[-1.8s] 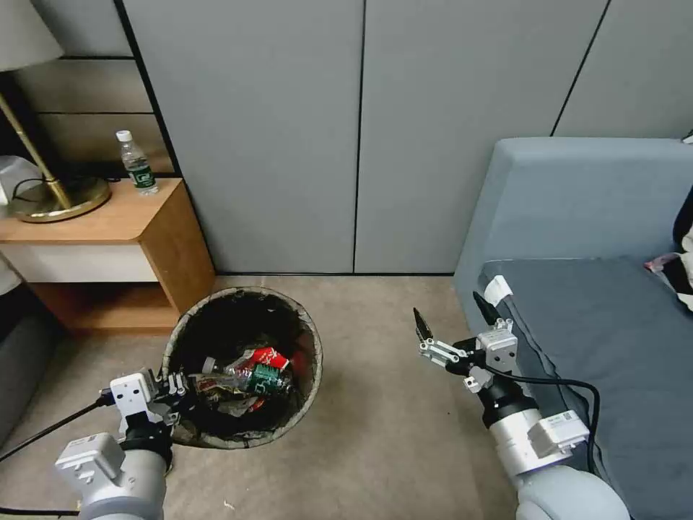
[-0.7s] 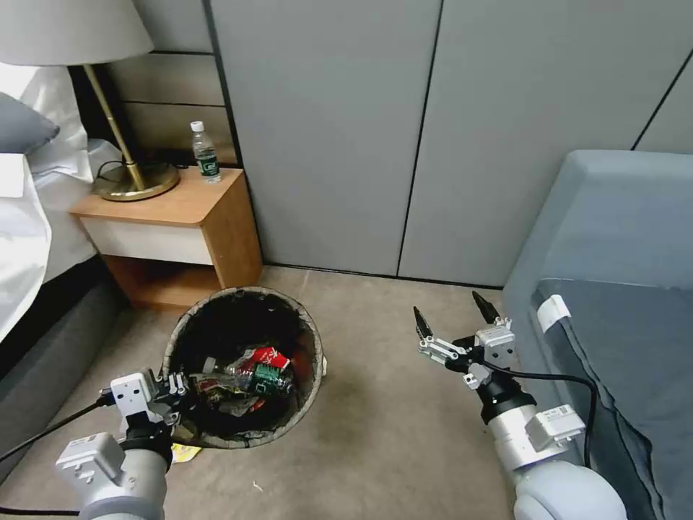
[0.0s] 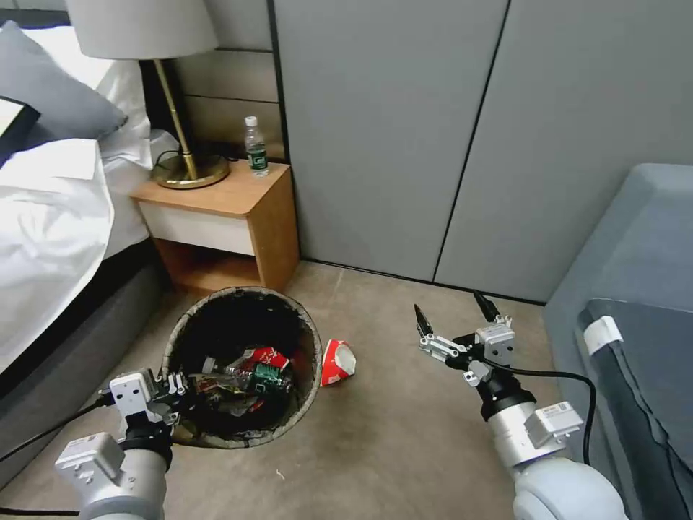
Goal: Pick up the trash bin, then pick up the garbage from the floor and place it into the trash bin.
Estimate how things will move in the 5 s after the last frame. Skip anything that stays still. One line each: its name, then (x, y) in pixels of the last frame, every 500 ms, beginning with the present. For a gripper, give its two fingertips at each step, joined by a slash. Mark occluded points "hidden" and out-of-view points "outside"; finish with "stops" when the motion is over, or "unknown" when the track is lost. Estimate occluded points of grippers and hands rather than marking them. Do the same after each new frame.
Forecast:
crushed red paper cup: (337, 362) (357, 362) (374, 363) stops
robot's right gripper: (472, 293)/(415, 307) (473, 293)/(416, 306) (474, 293)/(417, 305) (471, 301)/(418, 310) (443, 319)/(399, 328) (420, 330)/(381, 338) (413, 344)/(377, 351) (407, 350)/(372, 356) (394, 346)/(361, 350) (389, 353)/(356, 356) (394, 355)/(363, 356)

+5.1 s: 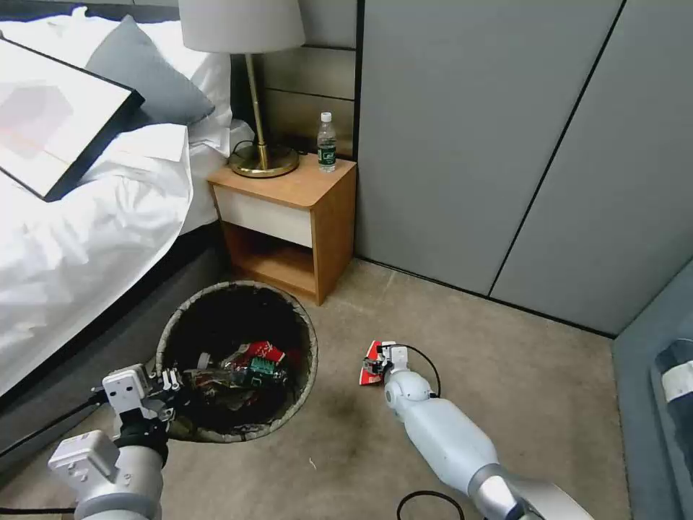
crushed red paper cup: (378, 364) (383, 365) (394, 356) (393, 311) (355, 279) (280, 304) (236, 344) (236, 367) (241, 393) stops
robot's right gripper: (393, 356)/(365, 357) (389, 359)/(378, 360) (396, 352)/(396, 352) (397, 308)/(397, 308) (366, 257)/(365, 257) (283, 282)/(283, 283) (234, 331)/(234, 331) (240, 337)/(233, 347) (236, 320)/(209, 357) (248, 293)/(206, 344) (298, 245)/(251, 290)

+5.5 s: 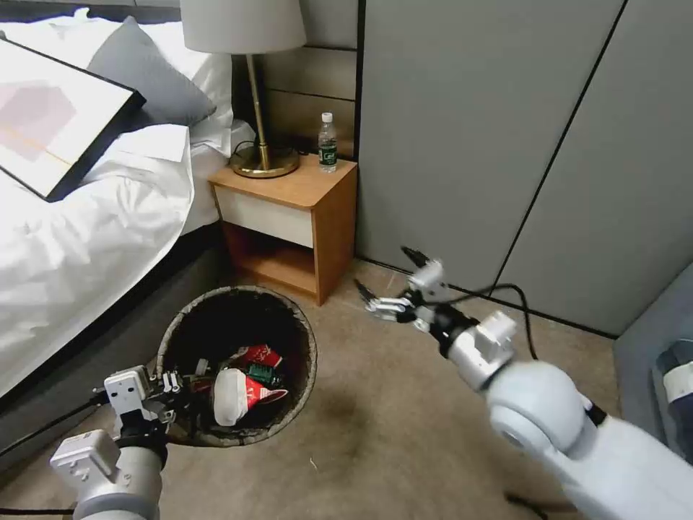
yellow snack wrapper: hidden hidden hidden hidden (324, 387) (346, 385) (383, 387) (392, 388) stops
brown paper scrap: hidden hidden hidden hidden (166, 464) (181, 456) (214, 433) (224, 428) stops
robot's right gripper: (380, 241)/(333, 273) (445, 275)/(392, 296) (487, 303)/(427, 317) (485, 301)/(425, 314) (486, 298)/(428, 311) (484, 298)/(426, 310) (481, 300)/(425, 312) (470, 305)/(417, 318) (427, 326)/(388, 343) (402, 340)/(370, 359) (400, 348)/(370, 364)

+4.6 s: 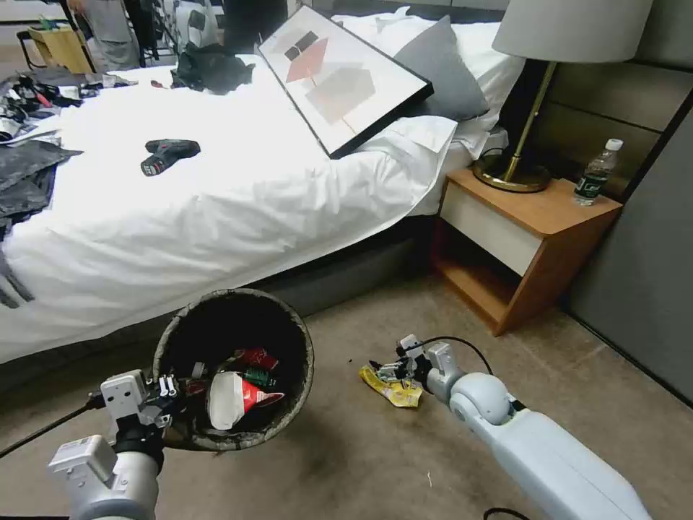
yellow snack wrapper: (392, 388) (392, 388) (392, 388) (392, 388) (392, 388) (397, 387) (395, 367) (388, 336) (354, 309) (293, 308) (249, 332)
robot's right gripper: (399, 342)/(368, 361) (400, 348)/(371, 364) (403, 358)/(375, 373) (407, 370)/(379, 385) (407, 376)/(381, 390) (400, 382)/(389, 387) (399, 381)/(399, 381) (393, 340)/(392, 340) (353, 297)/(353, 297) (291, 303)/(291, 303) (247, 334)/(247, 335)

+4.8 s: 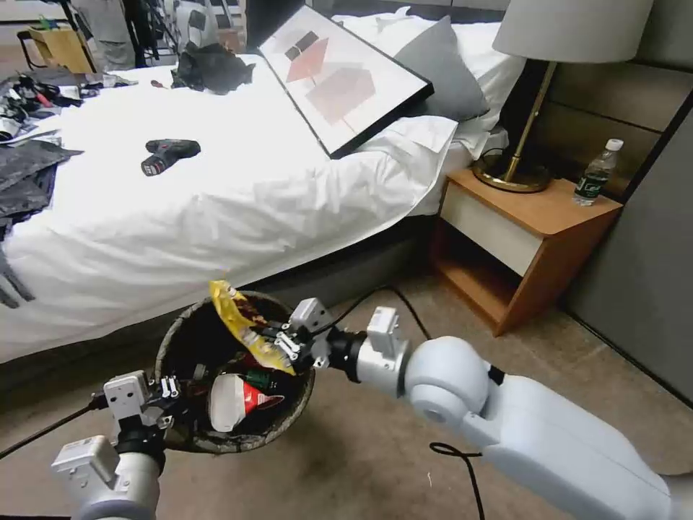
yellow snack wrapper: (250, 327) (248, 339) (249, 366) (262, 359) (264, 360) (264, 359) (265, 361) (265, 363) (266, 366) stops
robot's right gripper: (255, 325)/(255, 326) (249, 339)/(249, 339) (244, 329)/(224, 354) (254, 317)/(216, 368) (276, 283)/(233, 333) (366, 247)/(318, 283) (437, 266)/(386, 291) (482, 293)/(424, 310) (484, 302)/(424, 315) stops

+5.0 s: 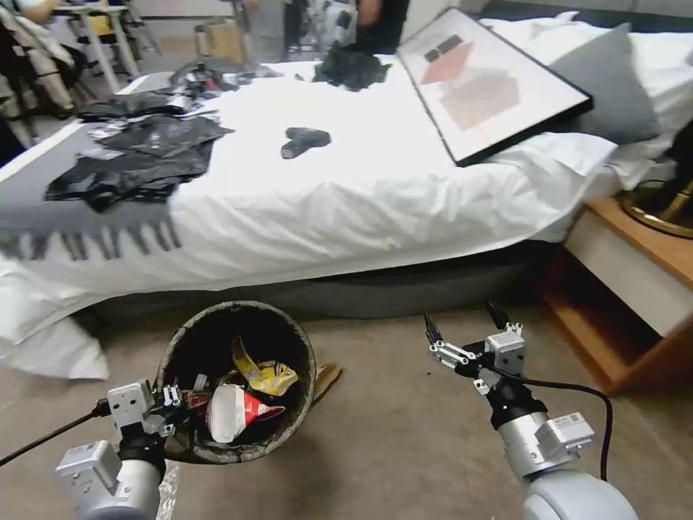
brown paper scrap: (315, 388) (360, 388) (380, 389) (392, 390) stops
robot's right gripper: (482, 300)/(424, 313) (483, 300)/(426, 313) (483, 302)/(426, 313) (477, 320)/(425, 324) (449, 338)/(404, 337) (430, 343)/(390, 343) (422, 358)/(386, 359) (411, 373)/(376, 370) (413, 378)/(378, 372) (415, 379)/(380, 373) (418, 388)/(384, 380)

